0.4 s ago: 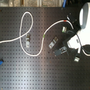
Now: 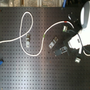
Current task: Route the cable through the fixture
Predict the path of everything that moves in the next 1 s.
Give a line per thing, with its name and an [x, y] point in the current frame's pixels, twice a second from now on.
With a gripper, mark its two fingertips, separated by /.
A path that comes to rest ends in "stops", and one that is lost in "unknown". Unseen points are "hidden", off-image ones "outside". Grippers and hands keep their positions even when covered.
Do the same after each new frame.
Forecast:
robot's right gripper: [77, 38]/[77, 38] [75, 38]/[76, 37] [74, 38]/[75, 37]

